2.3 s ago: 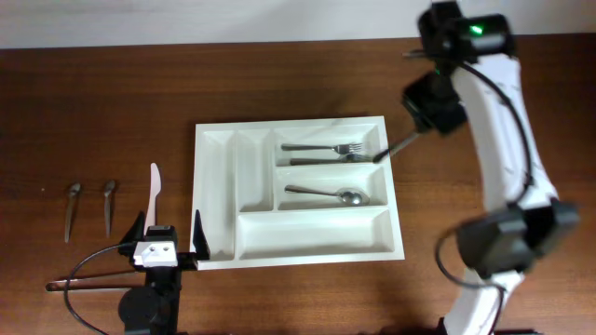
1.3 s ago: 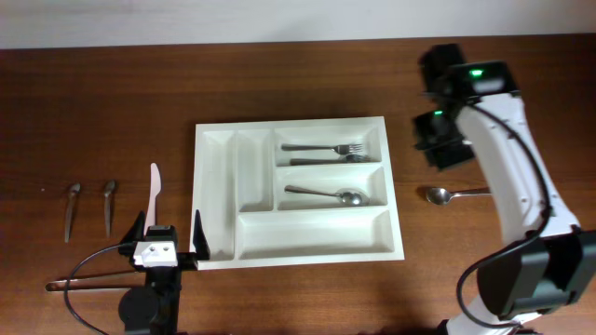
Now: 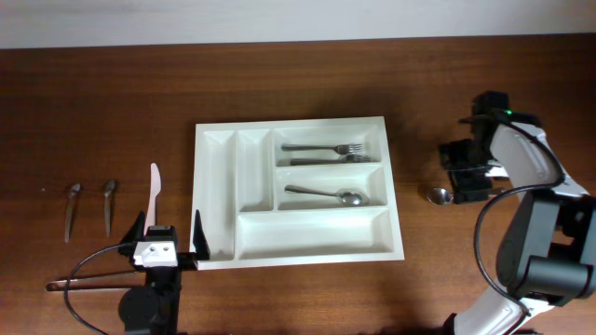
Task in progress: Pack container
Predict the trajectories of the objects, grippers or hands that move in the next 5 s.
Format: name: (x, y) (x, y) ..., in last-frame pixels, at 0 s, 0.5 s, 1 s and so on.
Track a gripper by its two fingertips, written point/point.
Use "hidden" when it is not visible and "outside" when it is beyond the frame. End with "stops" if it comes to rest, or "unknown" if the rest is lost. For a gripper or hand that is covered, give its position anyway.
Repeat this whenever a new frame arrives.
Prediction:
large metal spoon: (462, 194) (462, 194) (462, 194) (462, 194) (463, 195) (463, 195) (460, 172) (410, 170) (352, 177) (329, 186) (316, 192)
robot's right gripper: (446, 167)/(457, 201) (464, 170)/(474, 204) (456, 177)/(467, 209) (457, 177)/(465, 209) (456, 183)/(463, 210) (459, 196)/(459, 197) (457, 175)/(457, 175) (401, 163)/(401, 163) (345, 180)/(346, 181) (321, 174)/(326, 183) (348, 120)/(379, 151)

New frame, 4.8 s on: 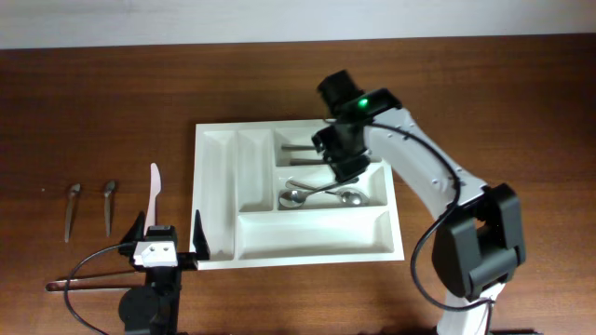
robot's left gripper: (144, 211)/(196, 210) (144, 211)/(196, 210) (144, 211)/(196, 210) (144, 211)/(196, 210) (144, 211)/(196, 210) (144, 211)/(196, 210) (147, 212)/(198, 211) (119, 207)/(176, 200) (91, 204)/(153, 198) (92, 202)/(142, 189) (109, 206)/(154, 197)
robot's right gripper: (322, 150)/(339, 177) (422, 111)/(464, 133) (474, 149)/(522, 169) (478, 179)/(531, 198) (484, 175)/(535, 187) (525, 181)/(570, 205) (528, 175)/(572, 199) stops

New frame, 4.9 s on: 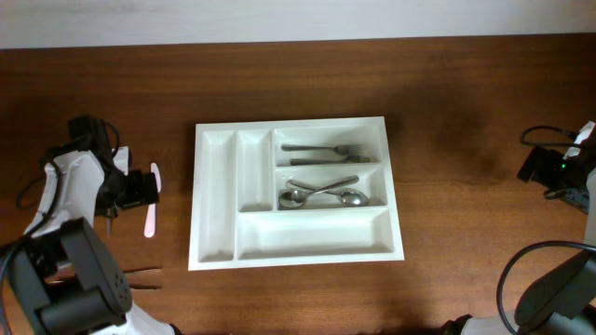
pale pink plastic knife: (153, 199) (153, 199) (153, 199) (153, 199) (153, 199) (153, 199) (153, 199) (146, 200) (154, 189) (202, 146) (260, 157)
robot's left gripper: (109, 209)/(154, 199) (114, 195)/(158, 190) (125, 200)/(167, 197) (133, 206)/(174, 203) (128, 209)/(170, 207) (128, 210)/(169, 207) (133, 207)/(158, 205) (144, 206)/(148, 206) (141, 195)/(145, 194) (205, 148)/(209, 148) (264, 155)/(269, 155)

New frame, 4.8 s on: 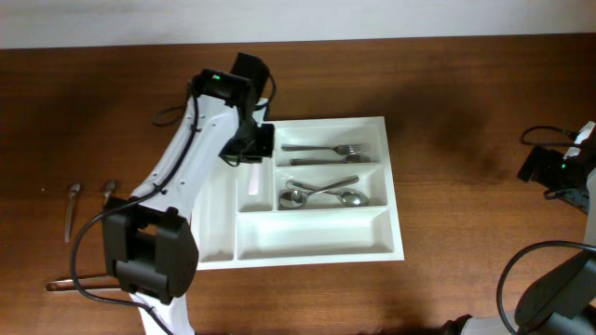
pale pink plastic knife: (257, 156) (264, 158) (254, 176) stops
robot's left gripper: (256, 157)/(259, 157) (263, 157)/(271, 156) (241, 154)/(274, 154) (146, 153)/(194, 150) (88, 179)/(137, 166) (83, 210)/(129, 198) (95, 204)/(138, 194) (96, 204)/(139, 195) (89, 211)/(132, 201) (85, 210)/(128, 201) (85, 207)/(128, 199)

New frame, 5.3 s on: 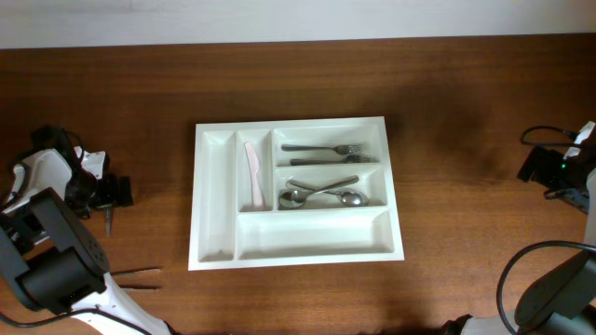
small metal teaspoon: (109, 206) (109, 206) (109, 206) (109, 205) (116, 200) (151, 180) (185, 161) (211, 166) (222, 173) stops
robot's left gripper: (89, 210)/(132, 202) (90, 210)/(132, 202) (92, 211)/(132, 203) (109, 207)/(115, 206) (110, 206)/(112, 206) (111, 179)/(113, 179) (187, 160)/(190, 160) (213, 163)/(221, 163) (180, 152)/(217, 156) (76, 180)/(123, 170) (35, 197)/(81, 184)

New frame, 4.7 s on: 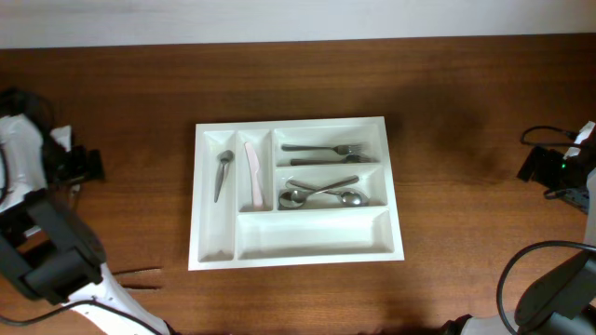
small metal teaspoon: (71, 210) (71, 210) (71, 210) (71, 210) (71, 210) (74, 210) (79, 209) (84, 206) (136, 147) (209, 143) (215, 146)
robot's left gripper: (57, 193)/(103, 179) (29, 196)/(75, 185) (41, 205)/(86, 198) (52, 214)/(96, 208) (61, 216)/(103, 209) (69, 213)/(94, 209) (78, 210)/(85, 209) (86, 204)/(86, 204) (136, 137)/(136, 137) (215, 140)/(216, 140) (216, 159)/(216, 159)

